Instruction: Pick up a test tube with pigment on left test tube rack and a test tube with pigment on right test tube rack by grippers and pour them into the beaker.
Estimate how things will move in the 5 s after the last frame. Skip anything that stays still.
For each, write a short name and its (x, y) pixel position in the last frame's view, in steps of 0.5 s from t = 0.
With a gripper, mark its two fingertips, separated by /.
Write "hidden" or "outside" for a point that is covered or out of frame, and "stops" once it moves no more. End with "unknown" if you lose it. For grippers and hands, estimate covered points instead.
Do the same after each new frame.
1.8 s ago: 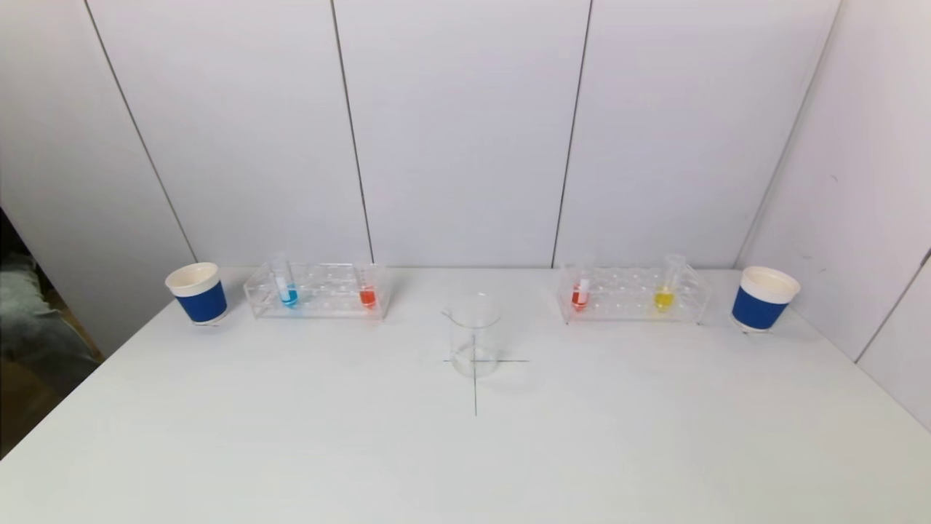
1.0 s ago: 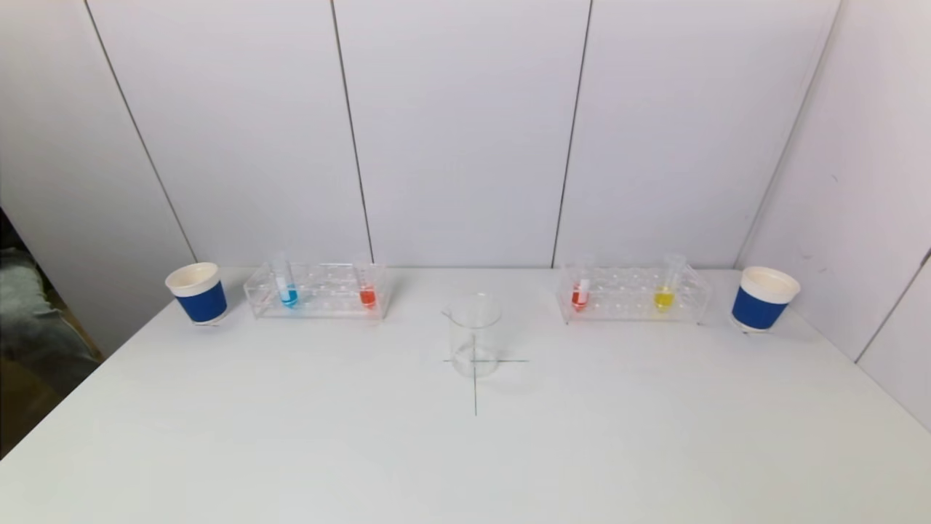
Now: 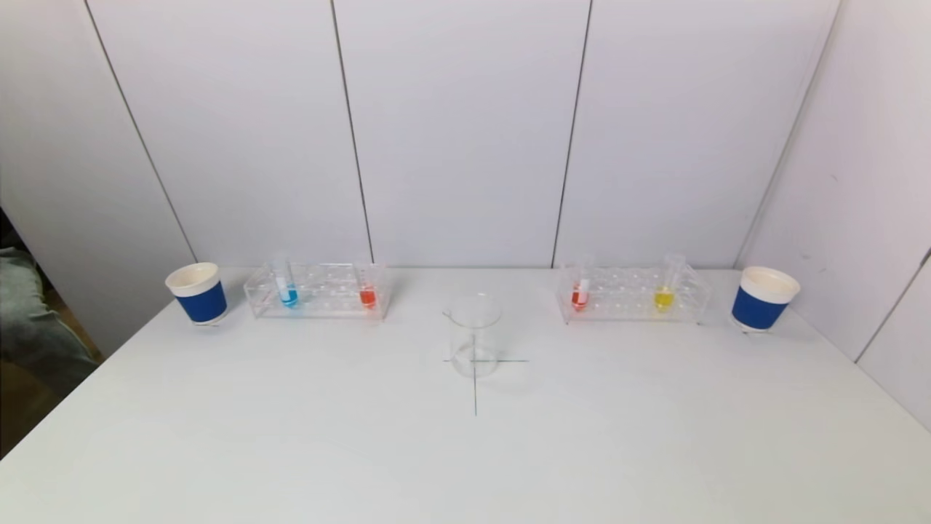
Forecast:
robot's right gripper: outside outside outside (847, 262)/(929, 239) (745, 264)/(816, 243) (689, 270)/(754, 250) (665, 276)/(725, 258) (641, 267)/(699, 249) (619, 270)/(674, 254) (603, 271)/(657, 256) (589, 268)/(642, 255)

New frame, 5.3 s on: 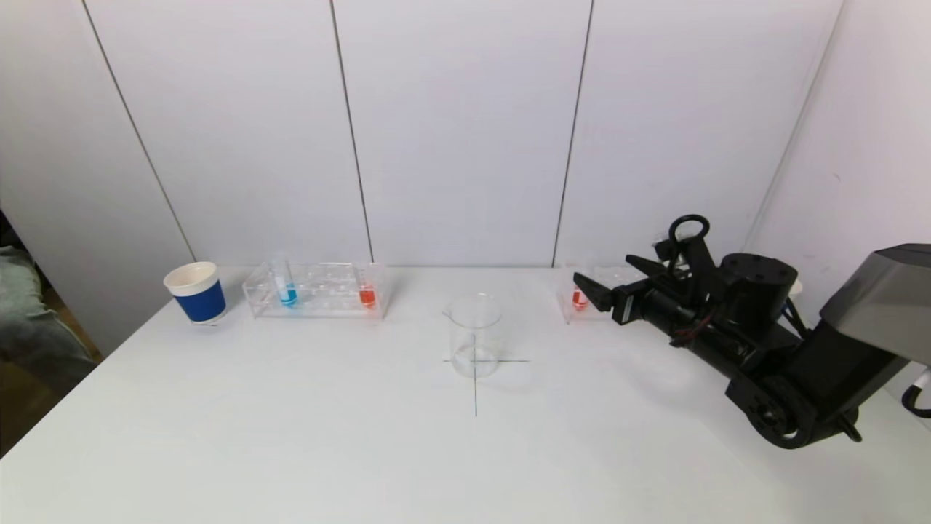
robot's right gripper: (584, 269)/(635, 256) (577, 268)/(628, 257) (572, 267)/(622, 257) (568, 267)/(617, 258) (565, 265)/(614, 256) stops

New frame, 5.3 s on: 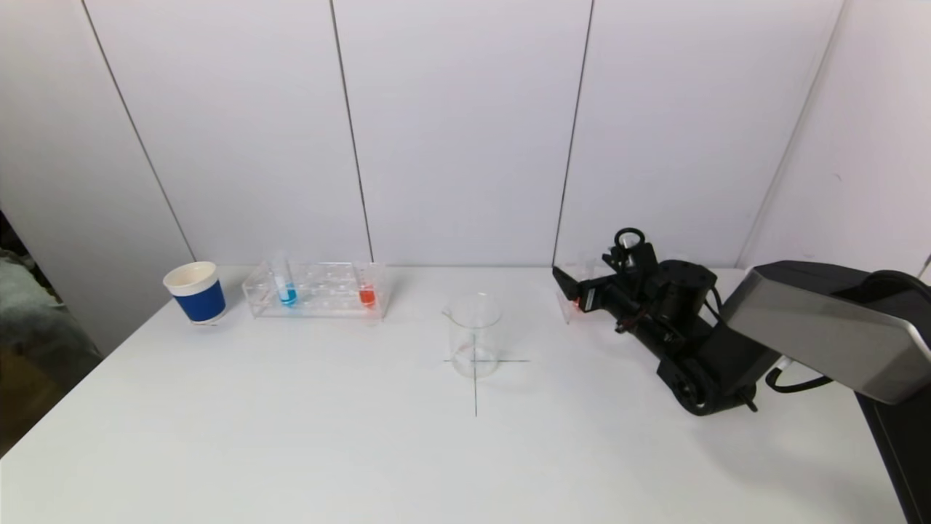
clear test tube for red pigment: (582, 284) (582, 284) (582, 284) (582, 283) (586, 267) (589, 251) (599, 223) (609, 194) (607, 174) (594, 169) (585, 178)
robot's right gripper: (561, 263)/(610, 255) (569, 259)/(602, 254) (579, 258)/(591, 256) (579, 258)/(590, 256) (579, 251)/(592, 249) (587, 228)/(600, 226) (595, 204)/(608, 201) (608, 165)/(623, 161) (603, 141)/(619, 133) (580, 143)/(595, 130) (566, 160)/(579, 143)

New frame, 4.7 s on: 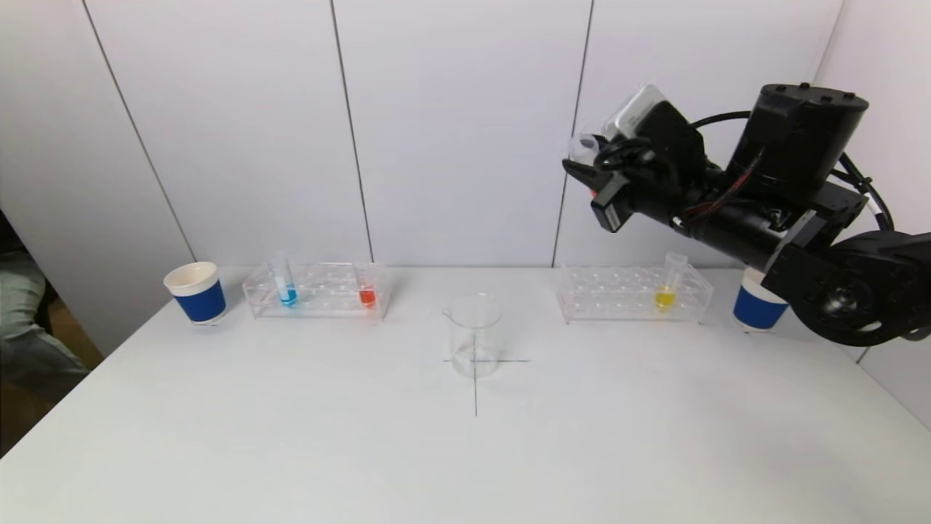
clear test tube for red pigment: (591, 172) (582, 182) (573, 190) (563, 198) (553, 208) (548, 215) (543, 222) (536, 229) (531, 238) (524, 249) (517, 254)
robot's right gripper: (574, 151)/(589, 136) (558, 165)/(571, 147) (545, 173)/(556, 155) (535, 190)/(545, 171) (522, 199)/(531, 181) (516, 207)/(525, 188) (513, 215)/(520, 197) (505, 223)/(512, 205) (503, 235)/(508, 217) (498, 249)/(502, 232) (493, 258)/(496, 241)

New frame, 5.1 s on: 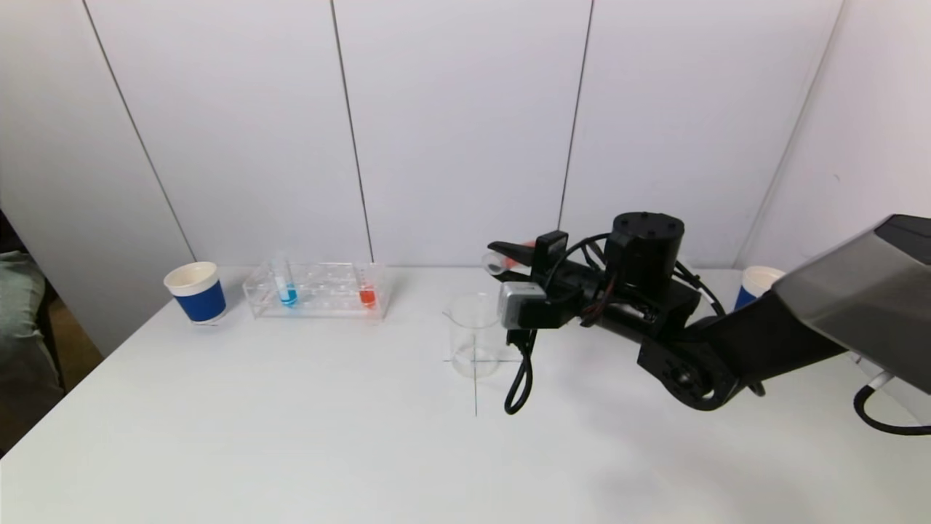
robot's right gripper: (493, 258)/(495, 242) (490, 261)/(492, 245) (484, 266)/(485, 251) (484, 268)/(485, 253) (487, 268)/(488, 253) (489, 266)/(490, 252) (490, 267)/(490, 253) stops

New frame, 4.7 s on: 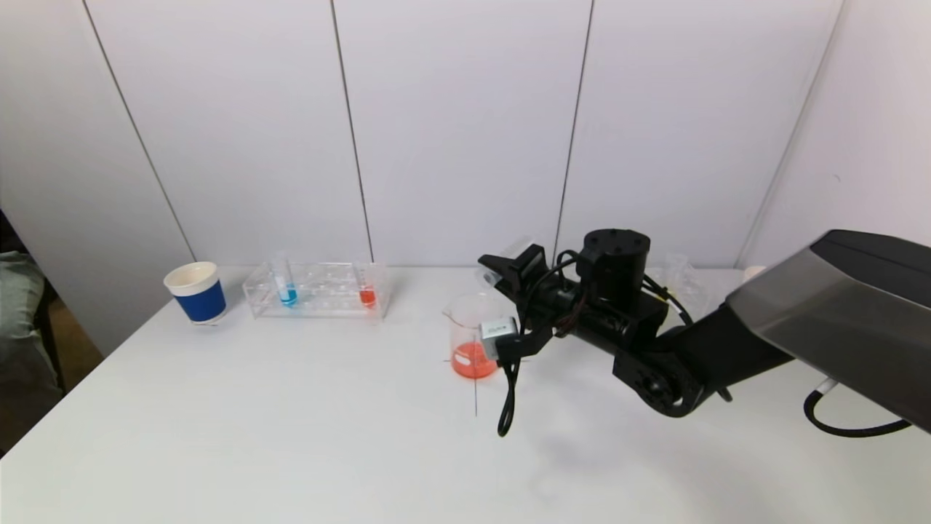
clear test tube for red pigment: (503, 261) (499, 262) (512, 256) (532, 231) (556, 206) (606, 178) (656, 159) (718, 150) (780, 145) (799, 173) (801, 203)
robot's right gripper: (489, 268)/(486, 256) (484, 270)/(480, 258) (492, 264)/(491, 250) (501, 239)/(506, 223) (528, 196)/(539, 179) (587, 149)/(604, 135) (633, 129)/(652, 120) (704, 122)/(724, 117) (772, 108)/(794, 106) (804, 136)/(825, 136) (802, 171)/(822, 172)

